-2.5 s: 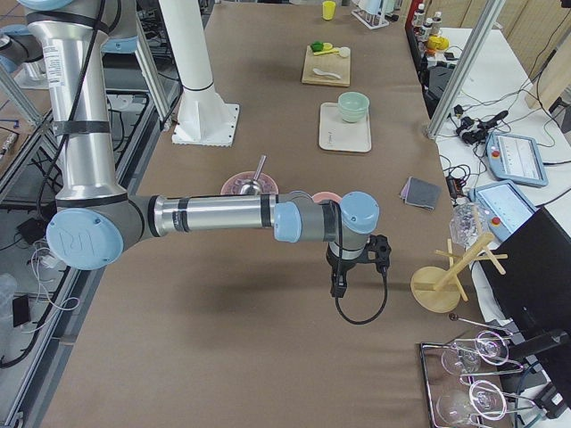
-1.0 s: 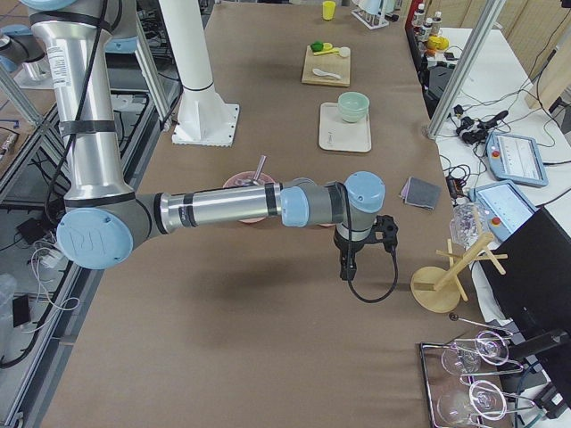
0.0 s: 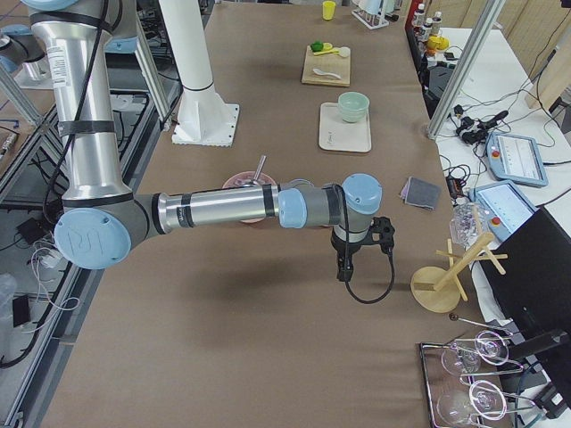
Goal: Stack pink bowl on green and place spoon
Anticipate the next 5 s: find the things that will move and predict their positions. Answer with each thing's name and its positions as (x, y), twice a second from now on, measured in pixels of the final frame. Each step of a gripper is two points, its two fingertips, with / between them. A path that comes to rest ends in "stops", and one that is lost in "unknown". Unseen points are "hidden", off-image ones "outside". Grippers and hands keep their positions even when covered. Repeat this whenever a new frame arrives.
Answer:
small pink bowl: (327, 209) (327, 209) (327, 209) (327, 209) (327, 209) (327, 209) (327, 209) (327, 209) (329, 204) (337, 189) (342, 179)
robot's left gripper: outside outside outside outside (340, 3)/(338, 10) (340, 23)/(339, 29) (340, 26)/(339, 33) (340, 26)/(339, 33) (339, 27)/(339, 33) (336, 42)/(335, 49) (337, 54)/(333, 64)
robot's right gripper: (339, 247)/(341, 277) (340, 246)/(343, 275) (344, 241)/(348, 270) (349, 234)/(353, 262) (359, 212)/(362, 238) (349, 192)/(349, 214) (339, 210)/(338, 232) (334, 215)/(333, 234) (332, 218)/(332, 219) (335, 203)/(335, 204) (340, 193)/(340, 194)

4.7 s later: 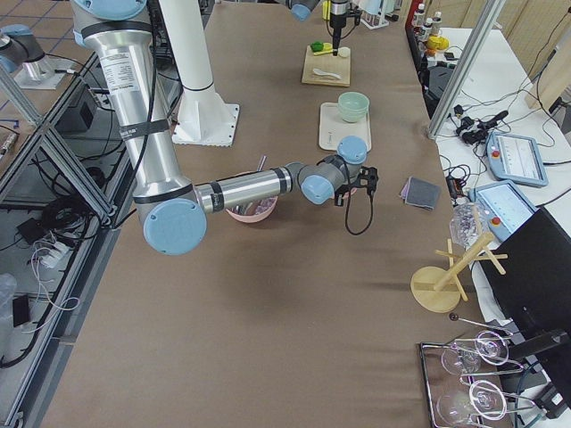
small pink bowl: (339, 185) (344, 177) (348, 169) (348, 169) (348, 169) (348, 169) (348, 169) (348, 169) (348, 167) (351, 140) (355, 113)
white spoon: (326, 73) (326, 73) (326, 73) (326, 73) (326, 73) (326, 73) (326, 73) (326, 73) (326, 73) (329, 67) (332, 60)
robot's left gripper: (336, 47)/(334, 56) (338, 56)/(334, 66) (337, 65)/(333, 74) (335, 68)/(331, 77) (333, 71)/(329, 79) (332, 72)/(329, 79) (331, 74)/(328, 80) (330, 76)/(328, 79) (329, 76)/(328, 78) (332, 69)/(331, 71) (335, 64)/(334, 65)
robot's right gripper: (337, 199)/(337, 200) (341, 190)/(341, 191) (344, 184)/(344, 185) (345, 183)/(344, 184) (345, 183)/(344, 184) (345, 183)/(344, 184) (345, 183)/(344, 184) (345, 183)/(344, 184) (345, 183)/(345, 184) (355, 156)/(355, 157) (360, 121)/(360, 122)

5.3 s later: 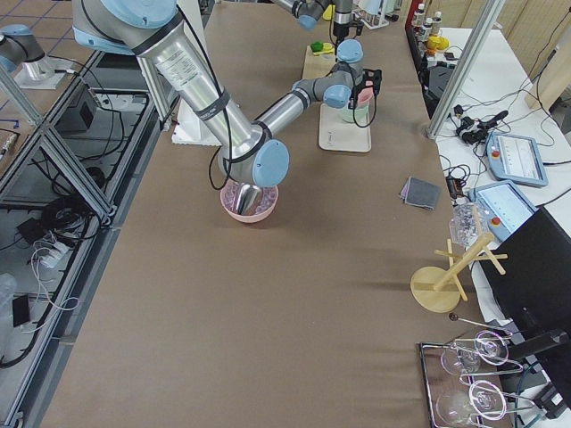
white spoon: (334, 56) (335, 57) (337, 58) (338, 59) (340, 60) (345, 66) (348, 71) hidden hidden hidden hidden
robot's left gripper: (337, 62)/(336, 63) (337, 63)/(337, 64) (338, 63)/(337, 65) (338, 63)/(337, 65) (340, 64)/(340, 65) (350, 67)/(350, 68) (357, 84)/(357, 85) (363, 90)/(363, 91) (367, 91)/(367, 92) (369, 89)/(367, 92) (366, 69)/(364, 75)
robot's right gripper: (355, 107)/(355, 108) (354, 100)/(354, 101) (353, 101)/(353, 102) (356, 98)/(355, 106) (359, 89)/(355, 107) (364, 99)/(359, 119) (366, 115)/(362, 136) (367, 117)/(363, 138) (366, 117)/(363, 138) (366, 117)/(363, 138) (375, 137)/(371, 159)

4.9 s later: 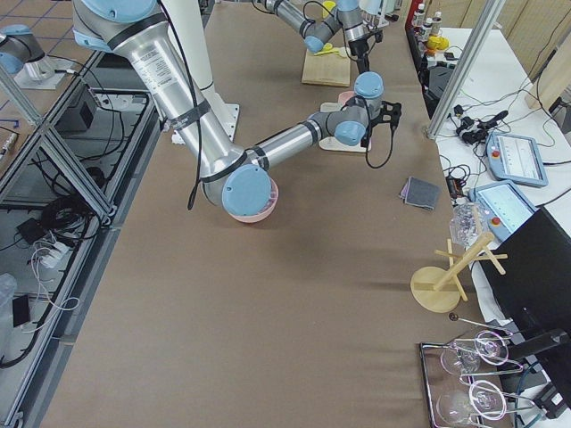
robot's left gripper: (367, 73)/(365, 79) (363, 40)/(363, 44) (356, 14)/(354, 20) (344, 6)/(343, 15) outside/(333, 5) outside/(326, 3) stops
robot's right gripper: (373, 131)/(369, 153) (374, 192)/(374, 215) (359, 243)/(362, 269) (344, 275)/(349, 306) (342, 275)/(347, 307) (343, 271)/(347, 303) (343, 270)/(347, 302) stops

